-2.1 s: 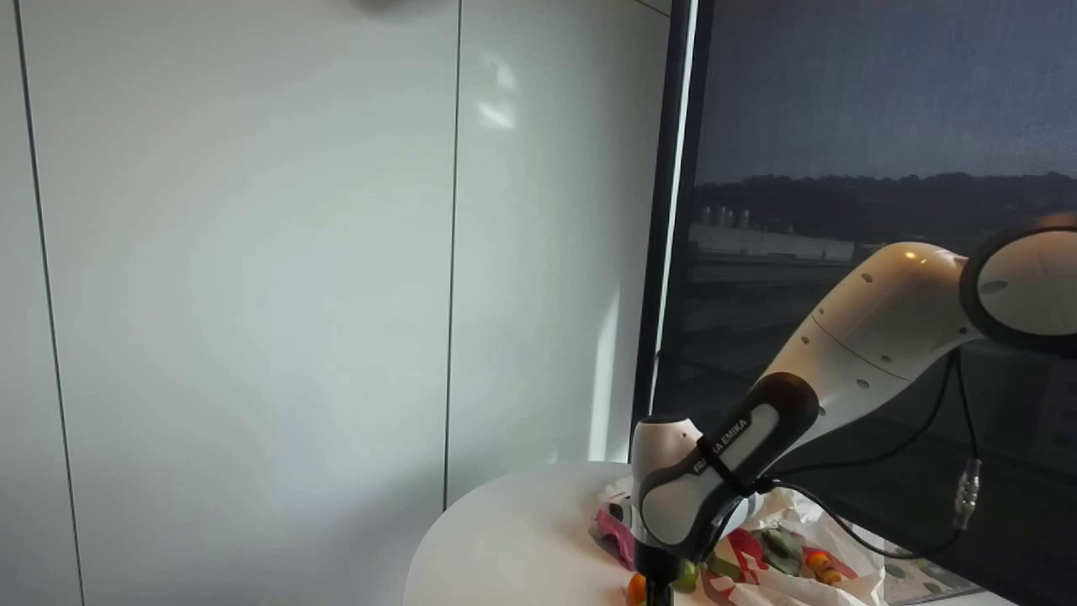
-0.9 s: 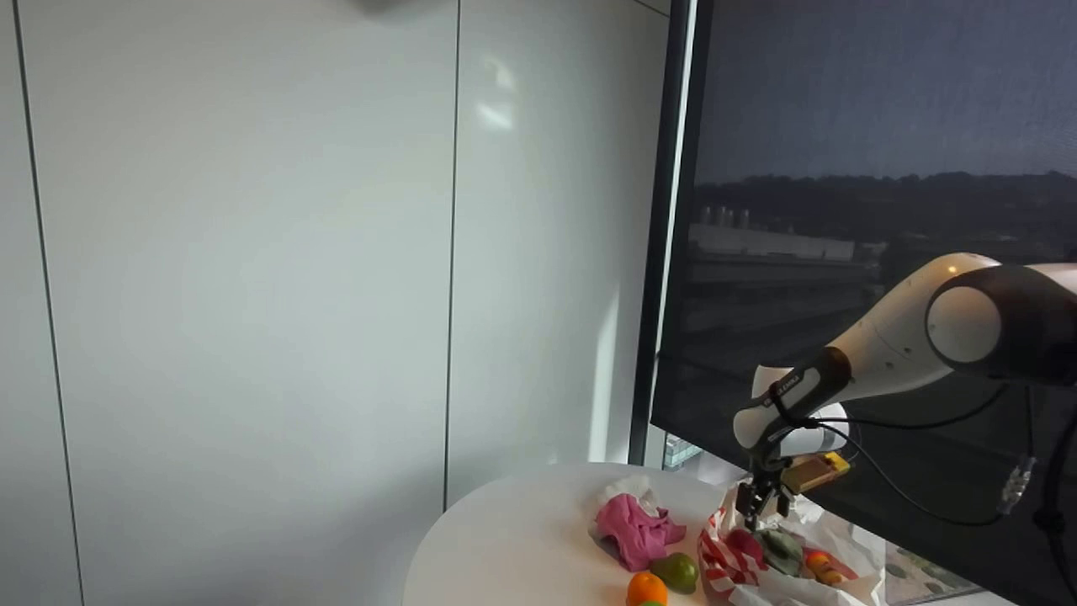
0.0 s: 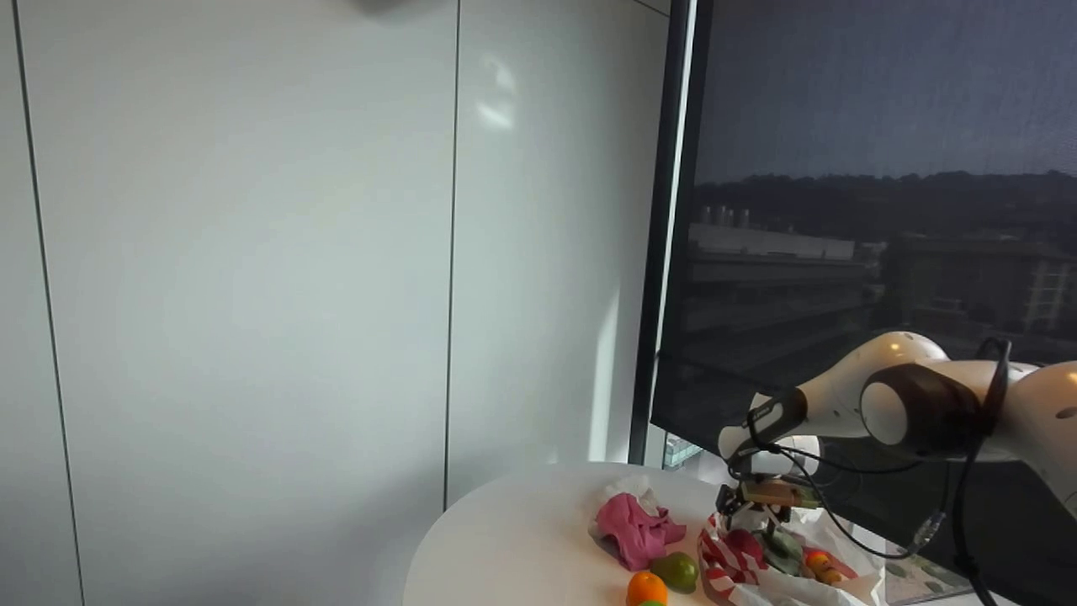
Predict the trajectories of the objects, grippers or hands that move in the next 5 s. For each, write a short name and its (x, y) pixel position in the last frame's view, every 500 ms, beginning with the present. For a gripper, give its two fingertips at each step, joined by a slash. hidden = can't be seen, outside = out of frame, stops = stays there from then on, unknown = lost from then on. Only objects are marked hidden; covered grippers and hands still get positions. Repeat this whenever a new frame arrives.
red toy radish with green leaves: (764, 549) (766, 550) (763, 542) (754, 526) (720, 489) (715, 562) hidden hidden hidden hidden hidden
gripper: (769, 533)/(730, 529) (761, 546)/(733, 541) (754, 542)/(745, 541) (752, 518)/(743, 517) (725, 481)/(717, 480) (712, 549)/(705, 550) outside outside outside (682, 584)/outside (721, 522)/(704, 545)

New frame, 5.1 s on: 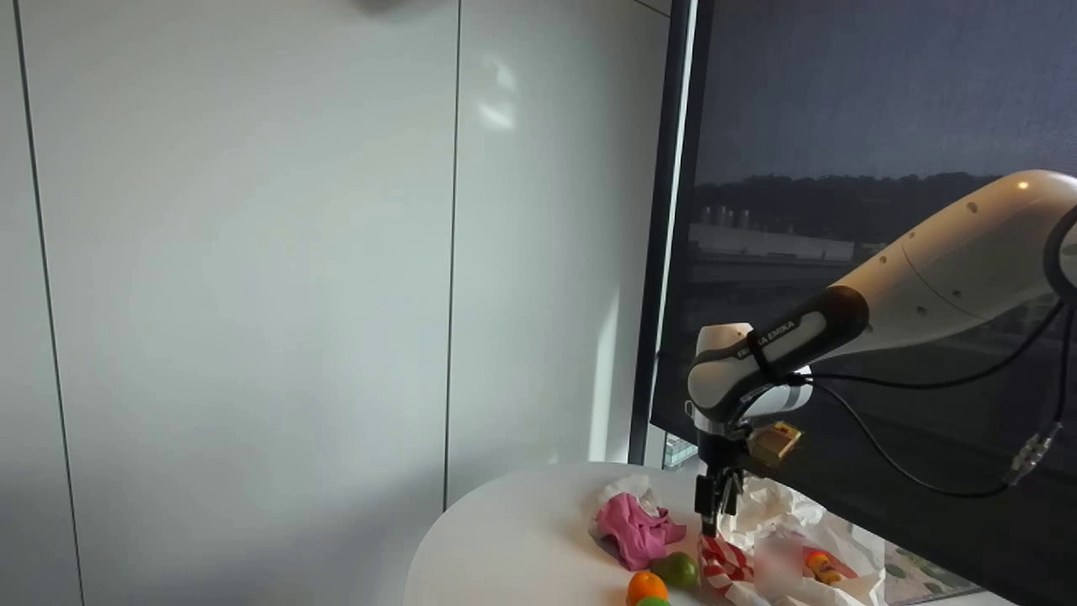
red and yellow toy food: (823, 566) (823, 566) (823, 566) (823, 566) (823, 566) (823, 566) (823, 566) (823, 566) (810, 554) (794, 540) (749, 516)
gripper: (729, 513)/(711, 533) (767, 467)/(744, 481) (794, 492)/(767, 503) (816, 514)/(783, 522) (830, 542)/(794, 549) (838, 559)/(801, 566) (841, 560)/(804, 566) (840, 562)/(805, 565) (829, 563)/(812, 564) (809, 542)/(792, 544) (760, 500)/(745, 504)

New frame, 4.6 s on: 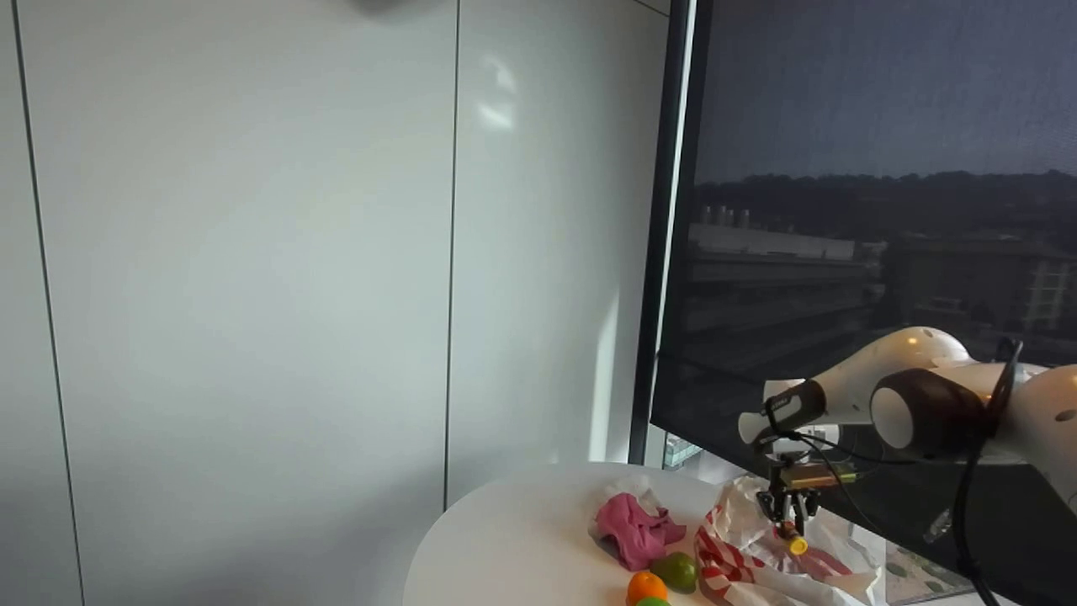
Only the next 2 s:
red and yellow toy food: (791, 537) (738, 510) (711, 542) hidden hidden
gripper: (801, 534)/(785, 536) (748, 495)/(734, 500) (703, 524)/(693, 531) (731, 597)/outside outside

